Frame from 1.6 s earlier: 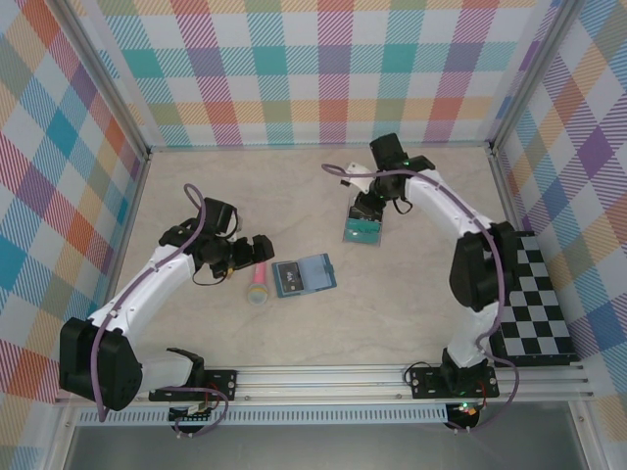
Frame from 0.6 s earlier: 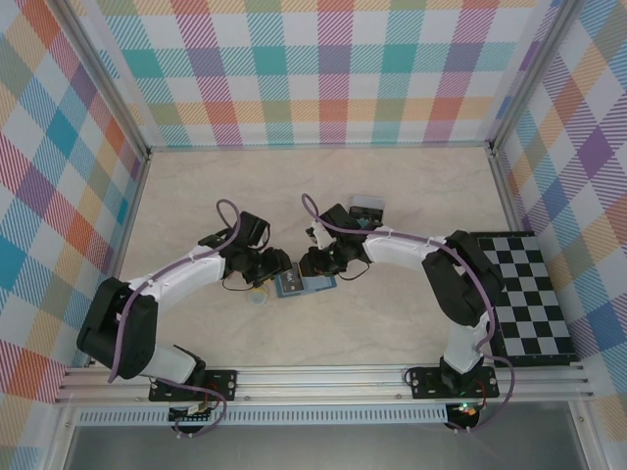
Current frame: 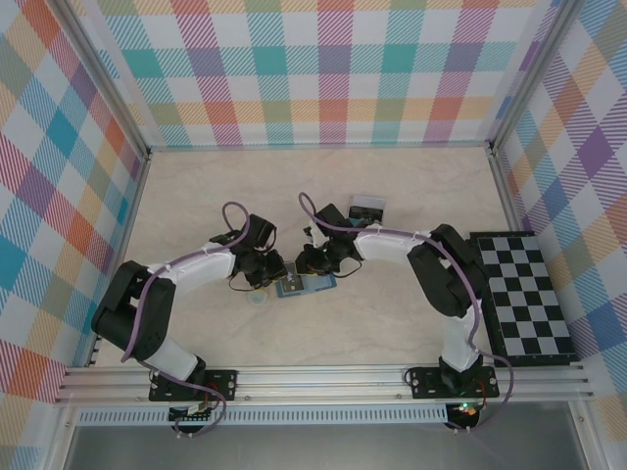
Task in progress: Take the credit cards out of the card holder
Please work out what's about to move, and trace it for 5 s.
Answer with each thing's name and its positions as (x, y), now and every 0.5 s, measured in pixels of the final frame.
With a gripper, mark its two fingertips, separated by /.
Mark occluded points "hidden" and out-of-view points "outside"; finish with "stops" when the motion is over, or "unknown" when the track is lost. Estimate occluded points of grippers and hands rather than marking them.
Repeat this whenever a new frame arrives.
black credit card: (290, 278) (290, 279) (291, 279) (291, 279) (293, 277) (295, 277) (297, 278) (298, 277) (298, 276) (298, 275) (313, 263)
pink toy microphone: (259, 275) (251, 275) (244, 274) (242, 274) (246, 274) (252, 275) stops
robot's right gripper: (298, 268)/(303, 268) (300, 269)/(305, 269) (298, 269)/(302, 270) (297, 270)/(300, 270) (300, 269)/(300, 269) (306, 268)/(306, 268) (306, 269)/(306, 269) (308, 263)/(308, 263) (303, 269)/(309, 269) (303, 269)/(304, 269) (320, 254)/(321, 254)

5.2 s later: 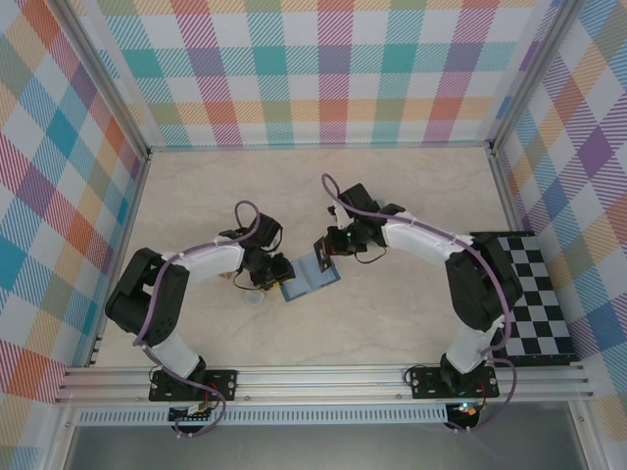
black credit card: (322, 255) (351, 226) (370, 204) (368, 206) stops
robot's left gripper: (265, 276)/(274, 272) (242, 254)/(265, 244) (213, 260)/(246, 243) (212, 265)/(244, 248) (212, 266)/(245, 249) (213, 268)/(245, 251) (213, 269)/(245, 252) (213, 269)/(245, 252) (218, 269)/(249, 252) (241, 270)/(262, 259) (258, 276)/(271, 270)
robot's right gripper: (329, 245)/(329, 245) (359, 219)/(359, 219) (379, 195)/(379, 195) (365, 197)/(366, 197) (370, 202)/(370, 202) (372, 206)/(372, 205) (372, 207)/(373, 203) (370, 202)/(371, 197) (366, 187)/(370, 184) (354, 210)/(362, 211) (324, 246)/(332, 247)

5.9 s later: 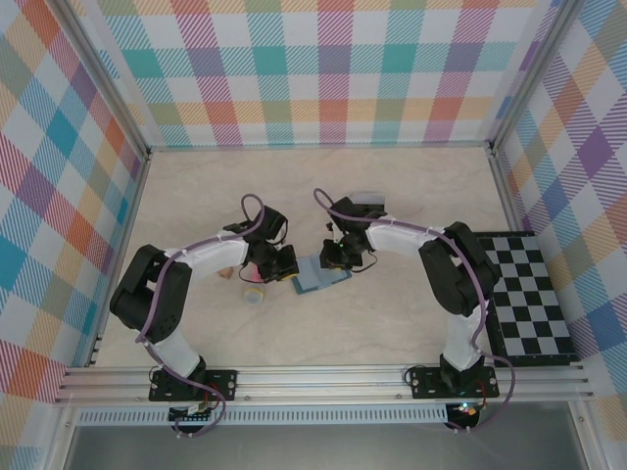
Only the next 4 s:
robot's left gripper: (278, 267)/(279, 267) (288, 264)/(289, 264) (281, 262)/(285, 261) (196, 229)/(229, 214) (143, 249)/(176, 227) (158, 249)/(191, 232) (173, 244)/(206, 231) stops
robot's right gripper: (326, 262)/(331, 262) (325, 264)/(330, 265) (325, 253)/(334, 254) (364, 205)/(401, 206) (433, 219)/(470, 229) (431, 231)/(466, 235) (417, 223)/(452, 224) stops

